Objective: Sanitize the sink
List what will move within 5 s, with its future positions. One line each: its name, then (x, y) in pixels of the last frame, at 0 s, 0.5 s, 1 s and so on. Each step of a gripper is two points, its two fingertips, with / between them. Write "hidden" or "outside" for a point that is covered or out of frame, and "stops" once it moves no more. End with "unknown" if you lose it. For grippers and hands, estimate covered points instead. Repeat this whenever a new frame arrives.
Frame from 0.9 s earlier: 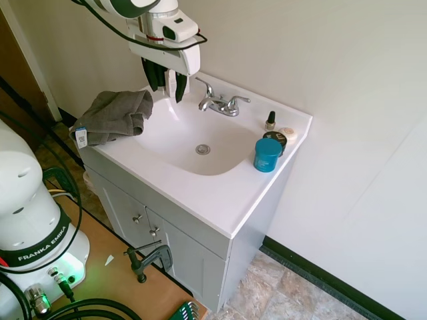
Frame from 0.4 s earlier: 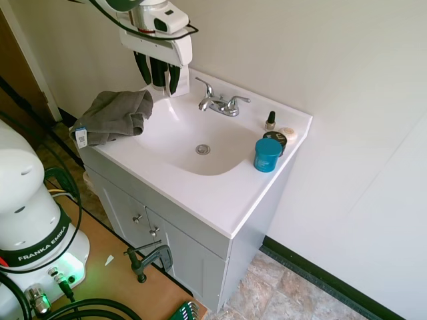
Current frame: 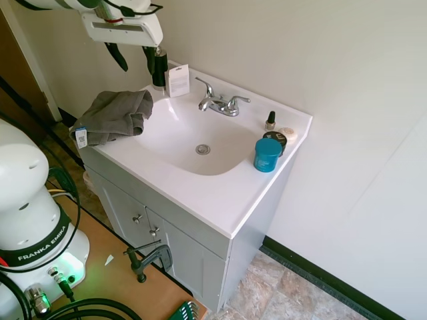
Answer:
gray towel with tag: (113, 117) (113, 117) (113, 118) (126, 123) (138, 128) (151, 134) (174, 147) (198, 159) (217, 154) (215, 151) (203, 149)
gripper: (152, 71)/(128, 68) (124, 93)/(100, 91) (121, 112)/(100, 109) (122, 115)/(101, 112) (131, 118)/(118, 112) (150, 132)/(146, 128) (159, 141)/(155, 138) (195, 162)/(190, 160) (218, 161)/(213, 160) (211, 155)/(206, 154) (197, 150)/(193, 148)

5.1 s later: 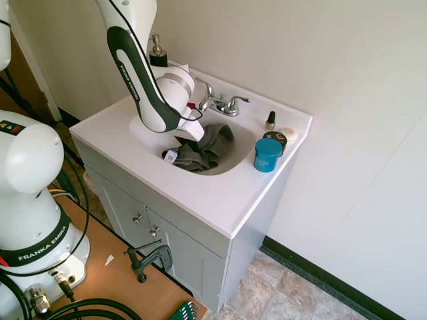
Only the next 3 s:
gray towel with tag: (199, 148) (187, 144) (169, 135) (150, 125) (130, 115) (113, 110) (110, 124)
gripper: (194, 149)/(190, 147) (181, 143)/(178, 141) (162, 132)/(160, 128) (149, 113)/(146, 109) (128, 107)/(123, 104) (111, 105)/(105, 102) (117, 102)/(102, 97)

